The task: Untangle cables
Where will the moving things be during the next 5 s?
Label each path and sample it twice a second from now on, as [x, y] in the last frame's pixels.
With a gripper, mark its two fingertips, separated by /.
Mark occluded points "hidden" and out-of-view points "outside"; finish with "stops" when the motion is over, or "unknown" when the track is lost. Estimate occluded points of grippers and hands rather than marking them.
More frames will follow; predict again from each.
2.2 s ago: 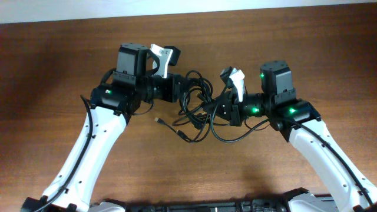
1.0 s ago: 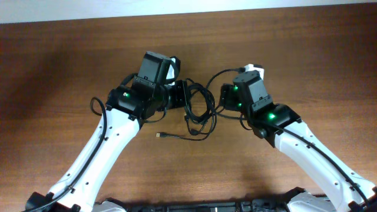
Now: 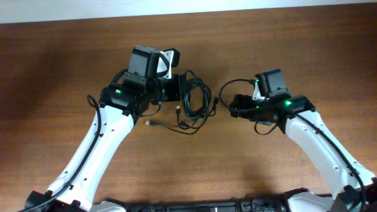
short black cable: [193, 105] [198, 112] [200, 114] [205, 116] [219, 111] [227, 108] [228, 108] [231, 108] [232, 106] stops
thin black cable: [195, 103] [199, 110] [201, 113] [206, 115] [219, 110] [226, 105] [227, 106] [229, 106] [231, 104] stops
long black cable with large plugs: [197, 102] [201, 110] [203, 112] [207, 115] [219, 109] [226, 104] [227, 105] [229, 105] [231, 102] stops
robot's left gripper: [190, 87]/[191, 86] [197, 95]/[198, 96] [202, 101]/[202, 101] [210, 106]/[210, 107] [195, 93]/[204, 97] [202, 99]/[206, 100] [208, 107]/[213, 108] [214, 110]/[220, 112] [225, 93]/[233, 95] [183, 76]/[190, 75] [212, 102]/[218, 104]
robot's right gripper: [231, 107]/[251, 113] [236, 102]/[250, 104] [233, 106]/[245, 103] [213, 122]/[216, 107] [229, 102]/[229, 102] [229, 102]/[229, 102] [229, 102]/[229, 102] [229, 102]/[229, 102] [231, 101]/[231, 100] stops

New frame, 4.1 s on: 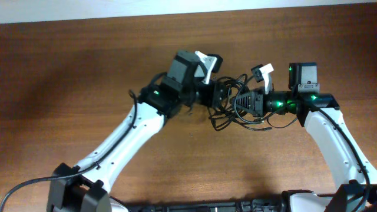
short black cable: [232, 105] [233, 105] [233, 106] [234, 106] [223, 99] [218, 101] [218, 106] [219, 111] [207, 133] [199, 146] [196, 136]
thin black cable: [231, 103] [232, 103] [232, 103] [233, 104] [223, 97] [217, 99] [216, 104] [217, 110] [206, 132] [199, 144] [196, 135]
long black cable with large plugs: [231, 102] [232, 102] [232, 102] [233, 102] [223, 96] [217, 98] [216, 103] [217, 109] [206, 130] [199, 143] [196, 133]
robot's left gripper: [224, 90]/[231, 92] [192, 93]/[199, 93] [213, 100]/[219, 101] [216, 98]/[219, 99] [202, 69]/[202, 69] [217, 61]/[217, 61] [162, 62]/[165, 62] [188, 98]/[206, 99] [185, 97]/[206, 98] [176, 106]/[196, 103] [170, 147]/[179, 141]
robot's right gripper: [231, 101]/[231, 100] [232, 101]/[232, 101] [232, 101]/[232, 101] [232, 102]/[233, 102] [228, 100]/[228, 100] [217, 107]/[217, 107] [218, 109]/[218, 109] [216, 104]/[217, 103] [225, 100]/[246, 105] [235, 108]/[257, 117] [251, 104]/[270, 119]

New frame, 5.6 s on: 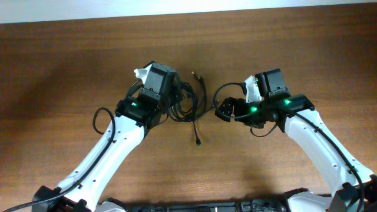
short black cable: [186, 106] [186, 84] [198, 101] [197, 108] [207, 113] [225, 121] [229, 121] [230, 120] [224, 115] [213, 107] [166, 93]
thin black cable: [186, 104] [187, 81] [198, 99] [197, 105] [207, 110] [224, 117] [228, 118] [229, 117] [224, 112] [213, 106] [167, 91]
long black cable with large plugs: [187, 102] [189, 80] [198, 98] [197, 104] [208, 109] [224, 116] [229, 117] [231, 117] [225, 112] [213, 105] [167, 91]
robot's left gripper: [173, 90]/[173, 90] [187, 75]/[187, 75] [197, 90]/[197, 90] [200, 92]/[200, 92] [185, 81]/[185, 81] [190, 100]/[196, 98] [197, 103]/[219, 108] [215, 98]/[228, 106] [208, 97]/[208, 97] [208, 94]/[208, 94] [149, 79]/[149, 79]
robot's right gripper: [216, 113]/[238, 118] [206, 101]/[224, 93] [215, 97]/[219, 94] [206, 99]/[212, 91] [241, 104]/[241, 104] [238, 105]/[253, 107] [248, 103]/[271, 116] [248, 99]/[271, 112] [237, 109]/[260, 113] [225, 114]/[226, 114] [245, 112]/[245, 112]

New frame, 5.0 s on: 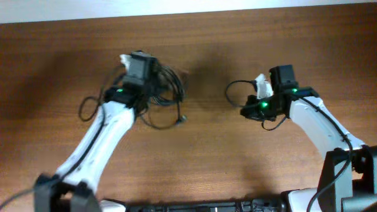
short black cable: [166, 93] [172, 95] [183, 97] [196, 98] [201, 100] [178, 81] [205, 101] [217, 94] [170, 85] [178, 121] [178, 121]
thin black cable: [166, 91] [173, 93] [184, 95] [197, 96] [201, 98] [178, 80] [205, 100] [217, 94] [168, 84] [180, 117] [180, 117]
long black cable with large plugs: [167, 91] [174, 93] [185, 94] [198, 96] [202, 97] [187, 87] [209, 101] [221, 94] [181, 93] [203, 96] [203, 96]
robot's left gripper: [152, 82]/[152, 82] [156, 83]/[156, 83] [182, 85]/[182, 85] [170, 80]/[170, 80] [181, 84]/[181, 84] [156, 74]/[156, 74] [191, 85]/[191, 85] [201, 80]/[201, 80] [160, 64]/[160, 64] [179, 88]/[192, 89] [147, 111]/[164, 110]
robot's right gripper: [241, 112]/[241, 112] [262, 110]/[266, 113] [228, 97]/[239, 100] [214, 102]/[220, 102] [216, 108]/[216, 108] [265, 110]/[273, 116] [227, 103]/[234, 102] [233, 99]/[254, 107] [248, 101]/[270, 111] [244, 113]/[267, 120] [255, 97]/[280, 102]

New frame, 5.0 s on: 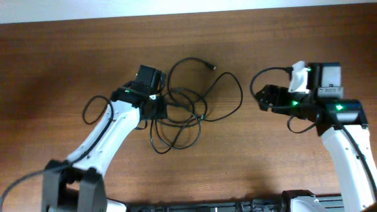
short black cable: [178, 121] [178, 121] [174, 116] [154, 91] [80, 71] [91, 68] [62, 57] [34, 68] [32, 74] stops
thin black cable: [180, 117] [179, 113] [183, 108] [207, 93] [212, 99] stops
long black cable with large plugs: [203, 96] [203, 93] [207, 91] [227, 91] stops
robot's left gripper: [147, 111]/[164, 110] [162, 107]/[162, 107] [166, 99]/[166, 99] [125, 71]/[125, 71] [44, 42]/[44, 42] [66, 36]/[66, 36] [26, 4]/[26, 4] outside/[1, 70] [7, 81]/[33, 63] [122, 63]/[147, 57] [121, 54]/[155, 55]
robot's right gripper: [255, 97]/[280, 102] [184, 109]/[206, 97] [194, 101]/[201, 99] [229, 101]/[229, 101] [240, 100]/[258, 101] [221, 98]/[246, 95] [222, 101]/[246, 97] [222, 102]/[246, 99] stops

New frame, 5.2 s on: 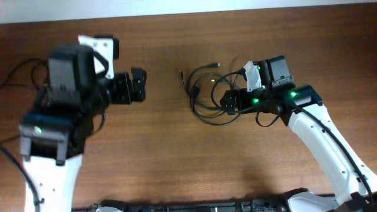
thin black cable: [212, 99] [213, 99] [214, 99] [214, 100] [209, 102] [204, 104] [198, 94] [187, 62] [137, 37] [105, 37] [103, 44]
long black cable with large plugs: [227, 88] [229, 88] [231, 88] [231, 88] [230, 88] [230, 88] [225, 87] [217, 86] stops
robot's left gripper: [110, 73]/[146, 74] [151, 96]/[177, 90] [185, 98]/[198, 97] [185, 96]/[195, 96] [182, 103]/[192, 103] [178, 107]/[180, 107] [176, 109]/[176, 109] [157, 34]/[157, 34] [61, 10]/[61, 10] [76, 62]/[96, 44] [133, 61]/[159, 48]
robot's right gripper: [221, 103]/[246, 100] [236, 96]/[257, 103] [255, 109]/[279, 118] [257, 109]/[281, 118] [257, 109]/[281, 118] [257, 113]/[281, 122] [257, 113]/[281, 122] [249, 106]/[275, 113] [243, 110]/[268, 116] stops

